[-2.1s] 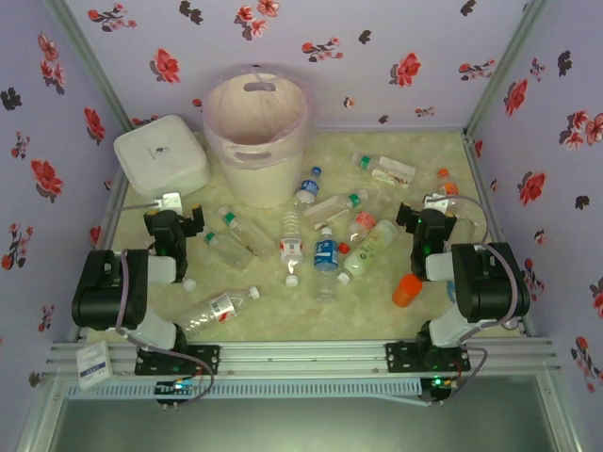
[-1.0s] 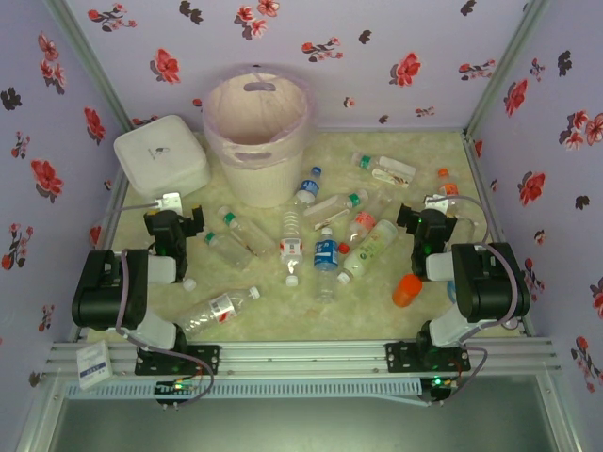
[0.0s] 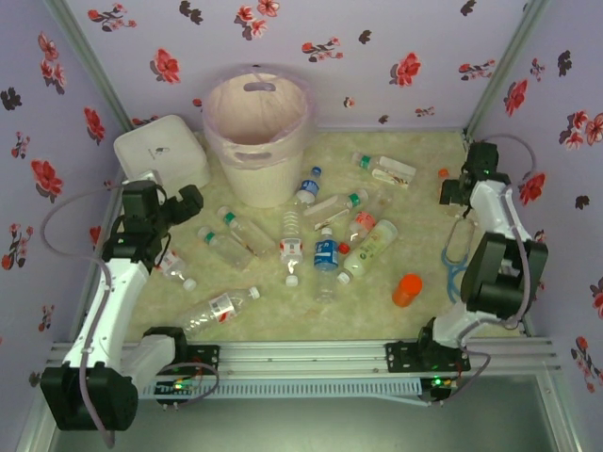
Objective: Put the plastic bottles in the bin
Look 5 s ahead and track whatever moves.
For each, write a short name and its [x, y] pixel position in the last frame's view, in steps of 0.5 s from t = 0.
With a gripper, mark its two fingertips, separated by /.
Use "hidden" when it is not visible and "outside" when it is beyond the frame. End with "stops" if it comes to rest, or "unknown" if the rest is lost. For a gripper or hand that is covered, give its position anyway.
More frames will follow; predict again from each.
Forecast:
orange-capped clear bottle: [450, 192] [454, 184] [457, 175] [377, 151] [314, 171] [302, 169] [261, 98] [241, 81] [247, 118] hidden hidden
robot's left gripper: [161, 208]/[192, 192] [174, 206]/[202, 190] [175, 203]/[200, 186] [202, 163]/[227, 155] [290, 158]/[312, 161] [298, 152]/[310, 153] [245, 70]/[258, 69] [235, 79]/[250, 78] [251, 128]/[265, 131] [250, 140]/[273, 146] [237, 102]/[269, 113]
robot's right gripper: [451, 198]/[487, 202] [436, 205]/[464, 206] [445, 201]/[464, 202] [370, 171]/[387, 166] [311, 200]/[324, 187] [302, 196]/[314, 183] [330, 186]/[360, 174] [386, 211]/[422, 217] [389, 221]/[424, 229] [394, 219]/[427, 232] [399, 201]/[426, 224]

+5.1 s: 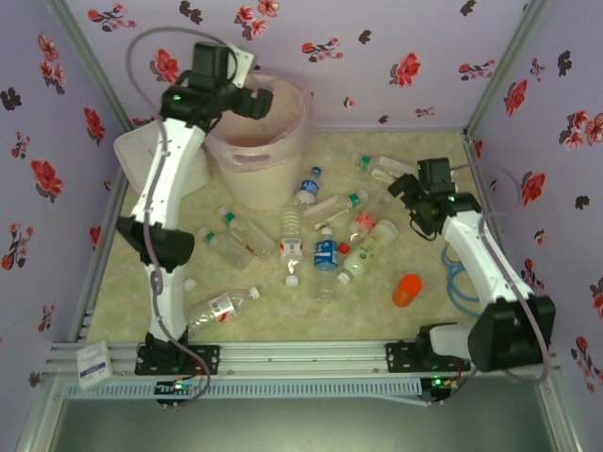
clear bottle with green neck band: [387, 169] [387, 169] [383, 169] [390, 164] [399, 158] [376, 178] [358, 189] [347, 192] [329, 165] [287, 96] [259, 94]
robot's left gripper: [228, 86]/[264, 98] [202, 148]/[240, 163] [195, 169]/[234, 181] [197, 171]/[236, 181] [218, 165]/[255, 175] [282, 167]/[312, 185] [329, 179]/[356, 196] [344, 188]/[360, 198] [328, 175]/[342, 182] [278, 96]/[294, 100] [247, 78]/[264, 80]
robot's right gripper: [399, 191]/[422, 217] [403, 157]/[406, 187] [402, 161]/[400, 189] [406, 167]/[405, 185] [427, 145]/[428, 164] [390, 146]/[400, 158] [352, 166]/[362, 172] [351, 164]/[360, 169] [370, 167]/[397, 176] [388, 198]/[420, 210] [395, 217]/[428, 230]

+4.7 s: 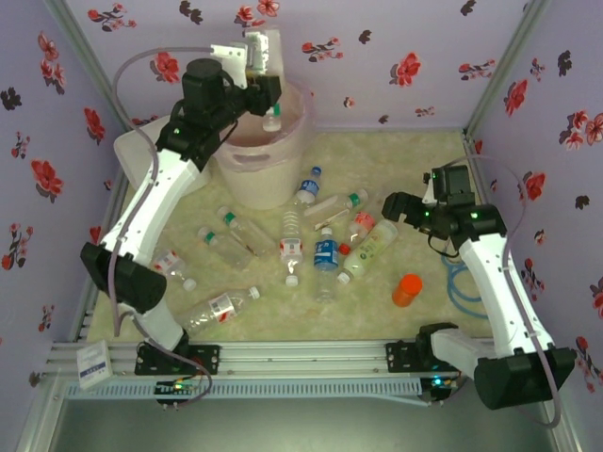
clear bottle with green neck band: [267, 73] [254, 108] [262, 130] hidden hidden hidden hidden hidden hidden hidden hidden
pale green labelled bottle: [369, 250] [369, 250] [369, 250] [369, 250] [370, 249] [374, 248] [377, 246] [364, 234] [342, 226] [339, 223] [316, 158]
robot's left gripper: [260, 75]/[277, 78] [246, 103]/[262, 107] [248, 134]/[270, 142] [245, 131]/[275, 141] [211, 92]/[251, 103] [234, 200]/[267, 208] [241, 204]/[272, 209] [300, 207]/[326, 219] [330, 217]/[352, 230] [335, 217]/[348, 224] [317, 197]/[329, 203]
robot's right gripper: [390, 209]/[423, 221] [400, 217]/[434, 230] [398, 216]/[429, 235] [395, 217]/[421, 242] [382, 226]/[403, 246] [373, 231]/[394, 250] [381, 228]/[396, 240] [369, 204]/[381, 213] [341, 196]/[353, 201] [338, 192]/[356, 199] [370, 193]/[399, 201]

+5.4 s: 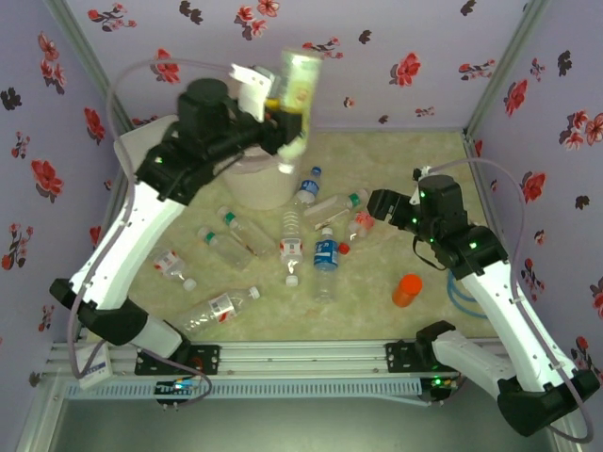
pale green labelled bottle: [297, 105] [253, 84] [259, 117] [263, 139] [263, 145] stops
red-capped cola bottle: [365, 219] [365, 219] [365, 219] [365, 219] [365, 219] [365, 219] [364, 219] [372, 218] [374, 220] [346, 239] [336, 236]
robot's left gripper: [288, 105]/[302, 112] [247, 67]/[261, 71] [252, 128]/[263, 131] [249, 145]/[275, 153] [237, 118]/[267, 129] [217, 136]/[254, 151] [239, 199]/[271, 210] [236, 207]/[268, 216] [264, 208]/[293, 216] [313, 216]/[337, 230] [323, 219]/[341, 231]
robot's right gripper: [376, 198]/[405, 207] [379, 203]/[409, 212] [373, 216]/[407, 225] [371, 226]/[402, 240] [371, 228]/[401, 244] [379, 200]/[405, 217] [365, 191]/[388, 209] [372, 199]/[388, 211] [390, 191]/[404, 200] [349, 199]/[362, 205] [328, 202]/[340, 206]

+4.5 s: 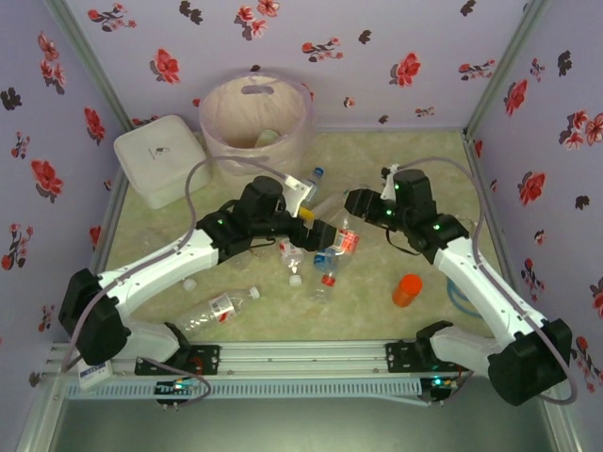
red-capped cola bottle: [346, 239] [336, 236] [327, 232] [304, 192] [273, 129] [257, 97] [262, 113] [267, 129] hidden hidden hidden
robot's left gripper: [314, 216]/[337, 230] [323, 219]/[341, 231] [327, 220]/[339, 228] [310, 178]/[321, 185] [247, 74]/[262, 80] [249, 98]/[261, 103] [252, 138]/[270, 149] [249, 132]/[275, 147] [213, 81]/[248, 102] [211, 183]/[245, 195] [241, 219]/[270, 228]
robot's right gripper: [348, 200]/[362, 205] [328, 202]/[340, 206] [327, 198]/[347, 205] [376, 195]/[408, 206] [385, 213]/[419, 224] [394, 229]/[429, 239] [391, 231]/[426, 241] [390, 231]/[424, 243] [360, 234]/[393, 246] [321, 243]/[349, 250] [319, 242]/[339, 249]

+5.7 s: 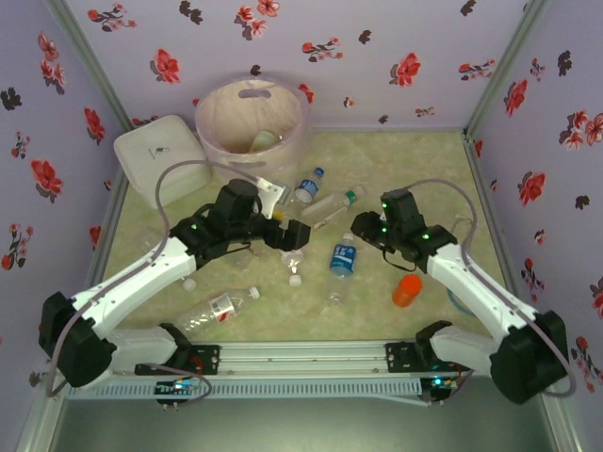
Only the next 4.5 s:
blue-labelled bottle with white cap: [341, 268] [341, 268] [340, 268] [340, 263] [339, 251] [338, 239] [341, 232] [337, 223] [274, 116] [260, 87]
robot's left gripper: [284, 217]/[310, 230] [289, 219]/[316, 233] [278, 230]/[305, 243] [282, 229]/[308, 243] [327, 236]/[349, 255] [330, 229]/[351, 245] [336, 231]/[350, 242] [332, 228]/[343, 235] [295, 136]/[309, 145] [250, 90]/[264, 97]
robot's right gripper: [356, 226]/[366, 232] [343, 248]/[373, 258] [328, 250]/[354, 258] [340, 229]/[356, 236] [336, 217]/[348, 226] [338, 211]/[349, 220] [346, 202]/[356, 211] [367, 198]/[387, 217] [390, 212]/[413, 233] [393, 226]/[419, 246]

